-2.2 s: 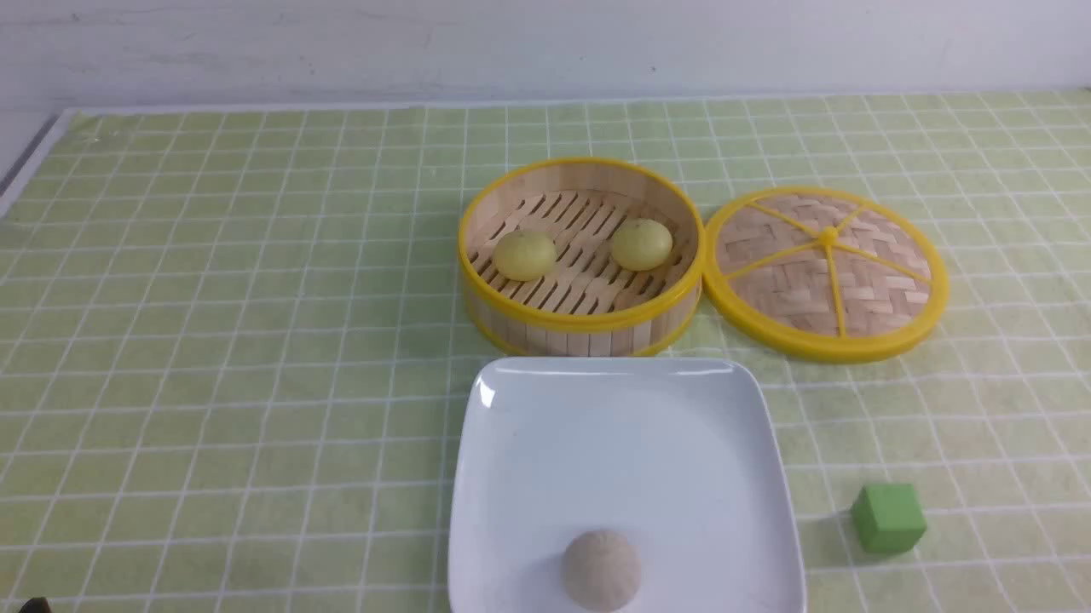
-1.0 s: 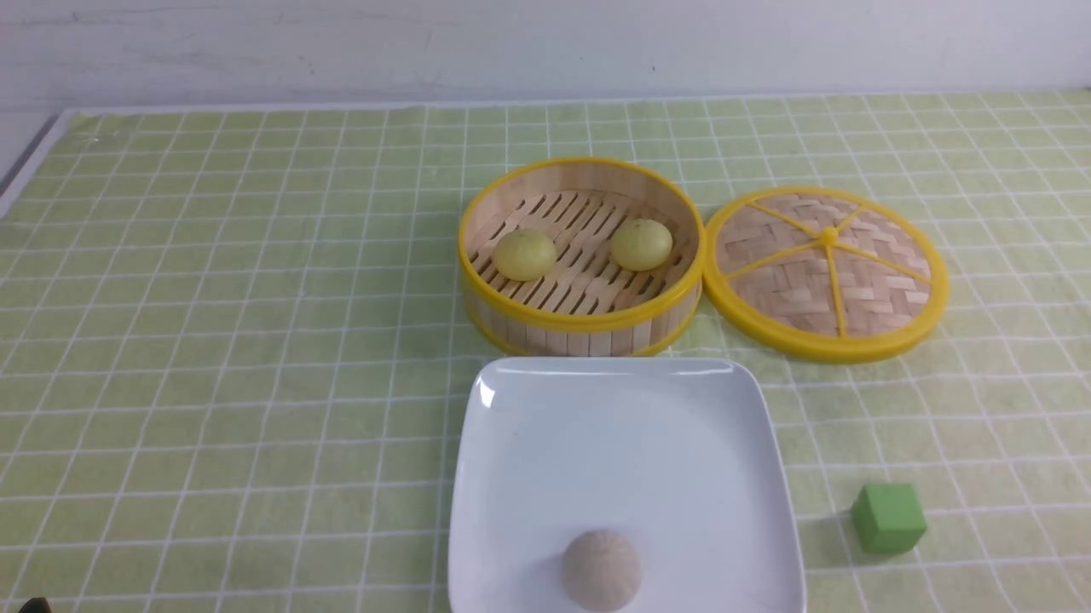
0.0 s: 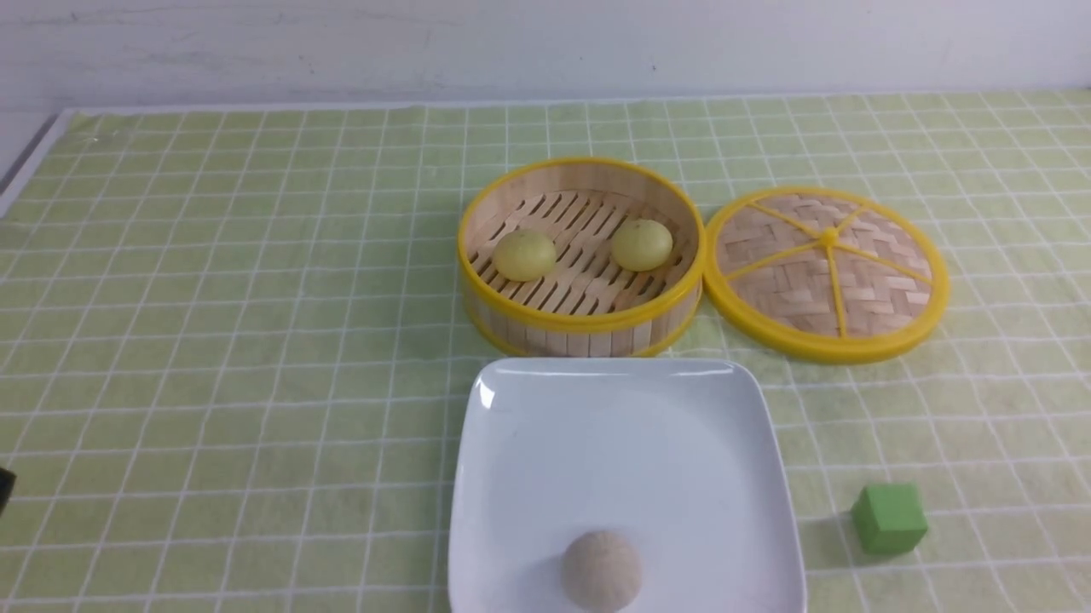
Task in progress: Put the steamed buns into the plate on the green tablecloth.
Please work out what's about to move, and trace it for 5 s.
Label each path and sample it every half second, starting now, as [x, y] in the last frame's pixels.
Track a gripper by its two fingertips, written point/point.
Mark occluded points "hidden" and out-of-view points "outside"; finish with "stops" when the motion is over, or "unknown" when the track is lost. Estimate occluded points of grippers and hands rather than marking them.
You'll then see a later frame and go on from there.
yellow steamed bun: [641, 243] [641, 243] [641, 243] [648, 189] [655, 134] [714, 290] [689, 444] stops
yellow steamed bun: [523, 254] [523, 254] [523, 254] [523, 254] [523, 254] [523, 254] [523, 254] [523, 254] [523, 254] [522, 249] [497, 277]
robot's left gripper: outside [147, 465]/[152, 464] [179, 491]/[220, 474] [186, 488]/[233, 468] [188, 489]/[234, 469] [187, 489]/[233, 468] [186, 475]/[232, 455] [308, 316]/[309, 316] [484, 207]/[519, 206] [504, 258]/[527, 259] [455, 93]/[458, 94]
robot's right gripper: outside [1013, 466]/[1019, 467] [699, 258]/[729, 251] [627, 247]/[664, 234] [663, 123]/[666, 122] [703, 409]/[708, 407] [690, 395]/[749, 371] [1039, 431]/[1039, 431] [1035, 504]/[1036, 504] [1020, 488]/[1022, 487] [1022, 495]/[1025, 494]

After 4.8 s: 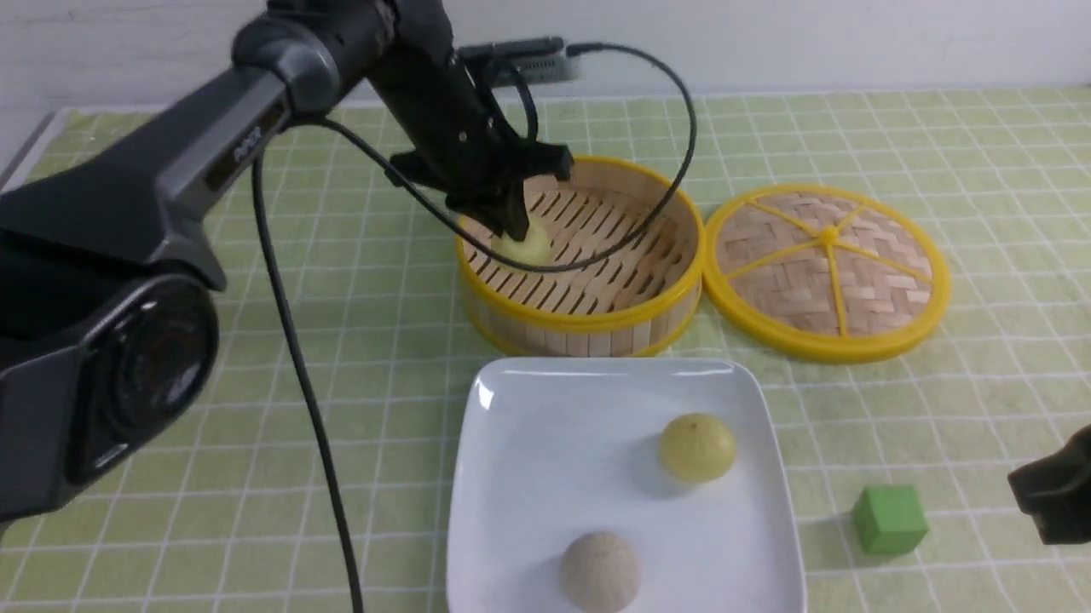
yellow steamed bun: [520, 242] [462, 330] [566, 444] stops
robot's left gripper: [516, 222]/[519, 222] [460, 317]/[464, 318] [548, 418]/[588, 426] [536, 370]/[569, 377] [537, 389]/[537, 389] [528, 386]/[529, 386] [430, 342]/[431, 342] [292, 311]/[292, 311] [202, 474]/[202, 475] [238, 401]/[239, 402] [227, 456]/[230, 457]
robot's right gripper: [1020, 488]/[1023, 487] [1019, 499]/[1023, 497] outside outside outside outside outside outside outside stops

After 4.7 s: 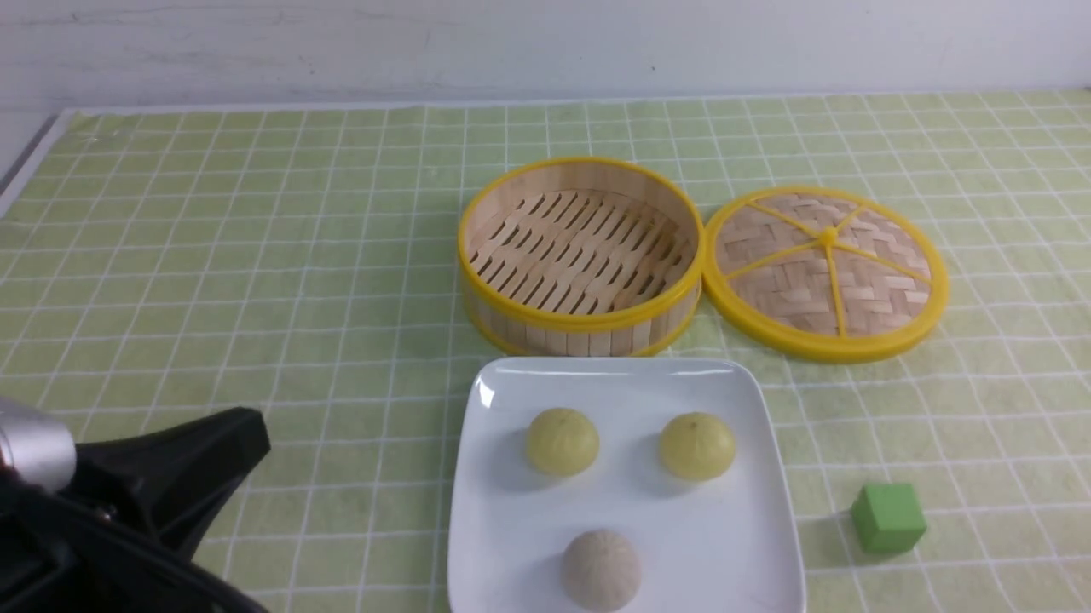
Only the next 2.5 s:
robot's left gripper: [252, 429]/[254, 430] [119, 496]/[123, 496] outside outside stops

